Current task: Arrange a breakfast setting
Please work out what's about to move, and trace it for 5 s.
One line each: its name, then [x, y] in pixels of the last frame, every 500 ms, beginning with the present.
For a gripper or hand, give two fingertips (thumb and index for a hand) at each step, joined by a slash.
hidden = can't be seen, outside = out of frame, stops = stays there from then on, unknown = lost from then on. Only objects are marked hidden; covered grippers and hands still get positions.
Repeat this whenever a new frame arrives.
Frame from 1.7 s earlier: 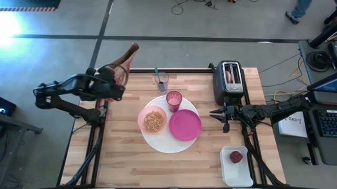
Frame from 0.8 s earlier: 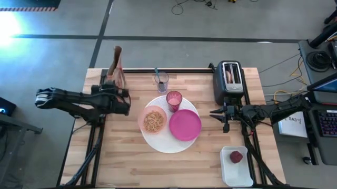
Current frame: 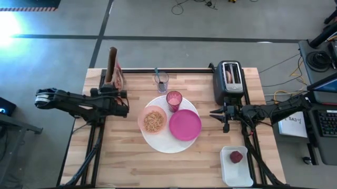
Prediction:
robot's left gripper: [111, 82]/[114, 82] [108, 82]/[113, 82] [107, 78]/[113, 78] [102, 70]/[108, 71] [118, 74]/[123, 77] [134, 101]/[138, 105] [148, 110]/[151, 116] [152, 109]/[157, 115] [147, 103]/[151, 108] [136, 100]/[139, 105] [133, 100]/[135, 105]

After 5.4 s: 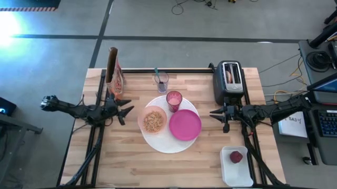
robot's right gripper: [210, 116]/[210, 114] [210, 116]/[210, 114] [210, 116]/[210, 114] [209, 116]/[210, 114] [209, 116]/[209, 114] [210, 110]/[210, 108] [211, 107]/[211, 105] [219, 95]/[220, 94] [226, 88]/[227, 87] [228, 85]/[231, 84] [228, 79]/[233, 79]

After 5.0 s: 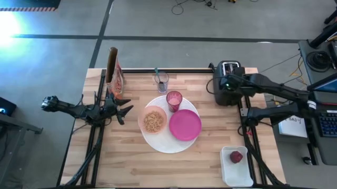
bagel half: hidden hidden hidden hidden hidden hidden hidden [230, 71] [213, 82] [199, 107] [193, 121]
human hand: outside outside [306, 22]/[308, 29] [251, 16]/[252, 23] [163, 7]/[163, 13] [102, 2]/[104, 7] outside outside outside outside outside
robot's right gripper: [228, 79]/[233, 79] [226, 75]/[231, 75] [225, 74]/[229, 74] [224, 74]/[228, 74] [226, 74]/[229, 74] [227, 74]/[229, 74] [228, 72]/[228, 72] [232, 61]/[233, 61] [216, 74]/[216, 74] [202, 101]/[202, 101] [192, 116]/[192, 116]

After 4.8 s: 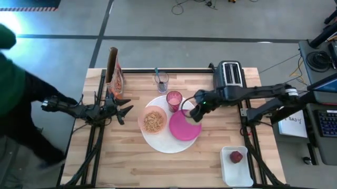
bagel half: [193, 118] [192, 125] [190, 127] stops
robot's right gripper: [194, 111]/[194, 111] [190, 119]/[190, 119] [189, 120]/[189, 120] [188, 120]/[190, 118] [205, 123]/[209, 121] [216, 144]/[224, 142] [228, 158]/[237, 155] [233, 158]/[242, 154] [233, 161]/[240, 155] stops

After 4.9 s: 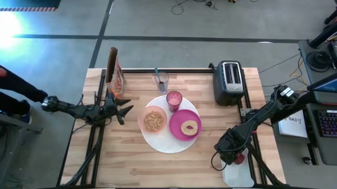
dark red apple: [238, 158] [241, 165] [230, 162] [214, 146] [198, 137] [188, 138] [187, 139] [183, 135] [174, 123] [166, 114] [164, 114]
robot's left gripper: [131, 100]/[133, 105] [131, 100]/[133, 105] [131, 100]/[133, 105] [131, 100]/[133, 105] [131, 100]/[133, 105] [131, 100]/[133, 105] [130, 99]/[132, 104] [132, 102]/[133, 106] [133, 109]/[131, 114] [140, 113]/[138, 119] [148, 113]/[148, 123]
robot's right gripper: [235, 162]/[240, 157] [240, 167]/[243, 163] [231, 165]/[234, 162] [213, 146]/[215, 142] [202, 135]/[204, 130] [192, 142]/[191, 136] [192, 143]/[191, 136] [192, 142]/[191, 136] [181, 126]/[182, 119] [170, 117]/[172, 110] [160, 116]/[161, 109]

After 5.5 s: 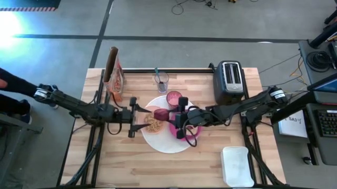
dark red apple: [162, 114] [160, 119] [159, 122] [159, 123] [160, 117] [155, 92] [159, 95] [161, 98] [162, 101] stops
robot's left gripper: [152, 113]/[151, 124] [154, 114]/[153, 125] [158, 116]/[157, 127] [159, 119]/[158, 127] [159, 113]/[159, 121] [153, 89]/[156, 95] [158, 94]/[161, 99] [160, 96]/[163, 101] [161, 99]/[164, 104] [159, 101]/[163, 107] [160, 98]/[163, 106]
robot's right gripper: [165, 117]/[166, 111] [165, 121]/[166, 114] [164, 124]/[164, 117] [165, 126]/[164, 119] [173, 123]/[173, 112] [183, 108]/[185, 99] [186, 108]/[189, 100] stops

